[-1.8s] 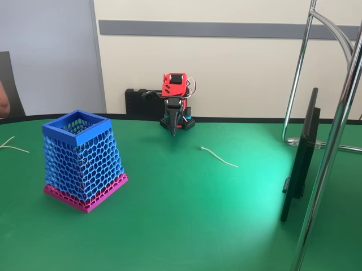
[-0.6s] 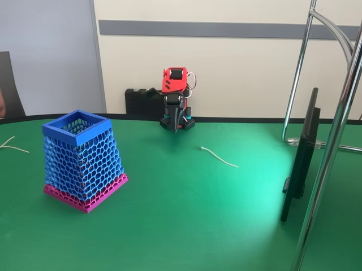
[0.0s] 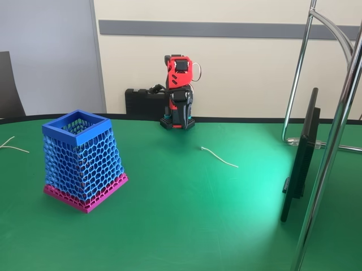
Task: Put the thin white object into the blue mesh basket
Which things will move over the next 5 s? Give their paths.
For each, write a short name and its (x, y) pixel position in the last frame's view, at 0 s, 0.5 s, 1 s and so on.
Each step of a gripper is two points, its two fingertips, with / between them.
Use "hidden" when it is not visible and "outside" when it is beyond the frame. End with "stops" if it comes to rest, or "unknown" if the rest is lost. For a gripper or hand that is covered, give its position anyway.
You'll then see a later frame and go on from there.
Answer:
white zip tie: (219, 158) (219, 158) (219, 158) (219, 158) (219, 158) (219, 158) (219, 158) (218, 158) (221, 155) (220, 153) (213, 146)
gripper: (184, 129)/(184, 129) (192, 134)/(192, 134) (201, 139)/(201, 139) (206, 144)/(204, 146) (206, 146)/(204, 149) (207, 148)/(205, 151) (204, 149)/(202, 152) (203, 150)/(201, 152) (203, 150)/(202, 151) (202, 151)/(202, 152) (197, 150)/(197, 150)

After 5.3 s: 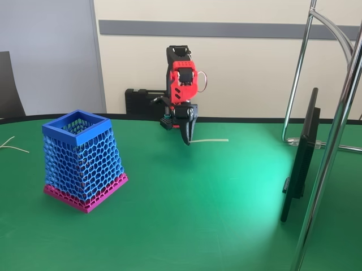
white zip tie: (208, 140) (170, 108) (121, 76) (90, 71) (75, 78) (73, 104) (77, 115) (88, 123) hidden hidden hidden
gripper: (189, 146)/(189, 146) (155, 126)/(154, 126) (92, 73)/(92, 72) (64, 49)/(65, 48) (55, 54)/(55, 54) (50, 79)/(50, 79) (54, 98)/(59, 97) (71, 107)/(79, 104) (88, 112)/(100, 108) (111, 115)/(126, 109) (139, 119)/(154, 110)

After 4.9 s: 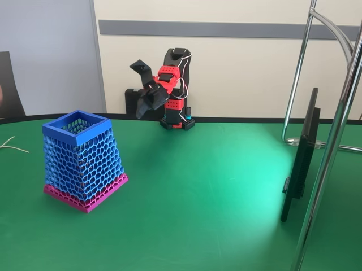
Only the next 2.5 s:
gripper: (135, 118)/(150, 110) (159, 123)/(172, 110) (176, 132)/(181, 118) (176, 135)/(177, 131) (177, 135)/(177, 135) (177, 135)/(177, 135)

